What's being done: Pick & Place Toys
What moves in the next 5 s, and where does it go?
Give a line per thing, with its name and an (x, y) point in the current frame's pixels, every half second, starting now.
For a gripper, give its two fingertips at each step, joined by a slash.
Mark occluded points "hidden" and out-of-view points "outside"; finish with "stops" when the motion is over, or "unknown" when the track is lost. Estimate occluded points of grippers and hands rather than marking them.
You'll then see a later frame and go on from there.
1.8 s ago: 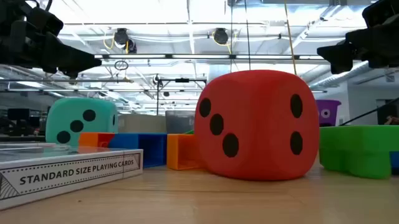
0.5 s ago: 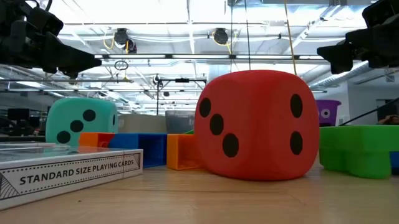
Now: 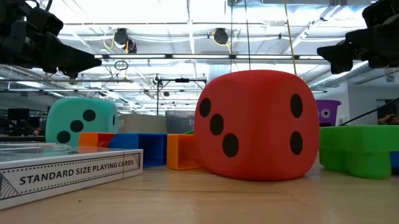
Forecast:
robot's left gripper: (101, 62)/(95, 57) (101, 62)/(95, 57) (101, 62)/(95, 57) (101, 62)/(95, 57) (101, 62)/(95, 57) (102, 57)/(95, 54) (102, 31)/(95, 17) (104, 44)/(99, 28) (114, 64)/(107, 36) (107, 40)/(84, 10) (93, 99)/(69, 110)

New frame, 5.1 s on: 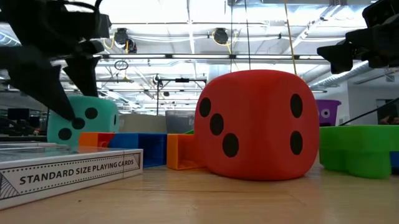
teal foam die: (83, 123) (94, 123) (110, 87) (124, 60) (132, 70) (133, 102) (138, 104) hidden hidden hidden hidden
robot's left gripper: (94, 107)/(70, 122) (96, 118)/(86, 130) (95, 104)/(87, 112) (135, 37)/(136, 42) (132, 63)/(135, 69) (133, 92)/(136, 96) (135, 98)/(137, 102) (131, 107)/(134, 112) (132, 103)/(136, 111) (136, 79)/(143, 78) (131, 49)/(128, 32)

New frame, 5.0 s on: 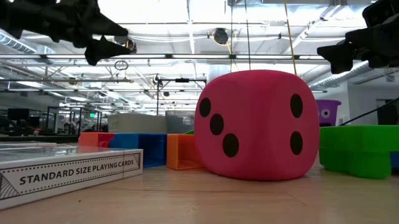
pink-red foam die: (257, 125) (257, 125) (257, 125) (257, 125) (257, 125) (257, 125) (253, 125) (240, 109) (216, 68) (192, 27) (178, 2)
purple monster-face bucket: (314, 122) (314, 122) (314, 122) (313, 122) (305, 120) (300, 119) stops
robot's left gripper: (131, 49)/(128, 32) (129, 54)/(126, 37) (130, 61)/(128, 44) (131, 64)/(132, 50) (131, 65)/(133, 52) (131, 85)/(135, 73) (133, 91)/(138, 78) (133, 91)/(139, 77) (133, 92)/(139, 77) (142, 56)/(134, 32) outside
robot's right gripper: (344, 51)/(321, 61) outside outside outside outside/(210, 2) (258, 16)/(230, 19) (287, 101)/(247, 76) (284, 127)/(265, 110) (251, 53)/(241, 48) outside outside

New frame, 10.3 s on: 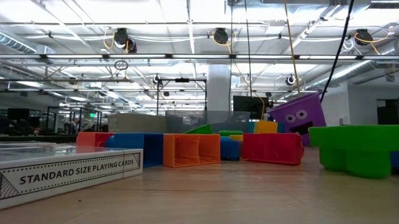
robot's right gripper: outside (179, 16)/(181, 21) (180, 16)/(182, 21) (179, 18)/(181, 23) (177, 14)/(180, 17) (175, 2)/(178, 8) stops

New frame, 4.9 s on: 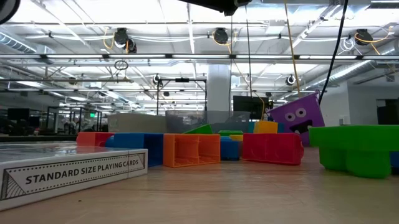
pink-red foam die: hidden (2, 118) (2, 117) (4, 117) (14, 94) (44, 53) (121, 18) (153, 61) (161, 98) (160, 115) hidden
white playing card box: (68, 172) (68, 172) (68, 172) (68, 172) (74, 176) (82, 181) stops
orange building block: (191, 150) (191, 150) (191, 150) (191, 150) (196, 150) (203, 151) stops
blue building block: (138, 149) (138, 149) (138, 149) (138, 149) (142, 149) (147, 149) stops
red-orange building block: (95, 143) (95, 143) (95, 143) (95, 143) (99, 143) (104, 143) stops
purple monster-face bucket: (298, 120) (298, 120) (298, 120) (298, 120) (298, 120) (298, 120) (299, 120) (300, 120) (304, 121) (307, 122) (307, 122)
robot's left gripper: outside outside outside outside outside (41, 25)/(42, 20) (109, 13)/(117, 11) (148, 55)/(157, 58) (155, 101)/(162, 106) (156, 110)/(166, 117) (160, 85)/(173, 89)
robot's right gripper: outside/(179, 7) (176, 1)/(179, 8) (176, 5)/(180, 11) (177, 5)/(180, 11) (177, 4)/(180, 10) outside outside outside outside stops

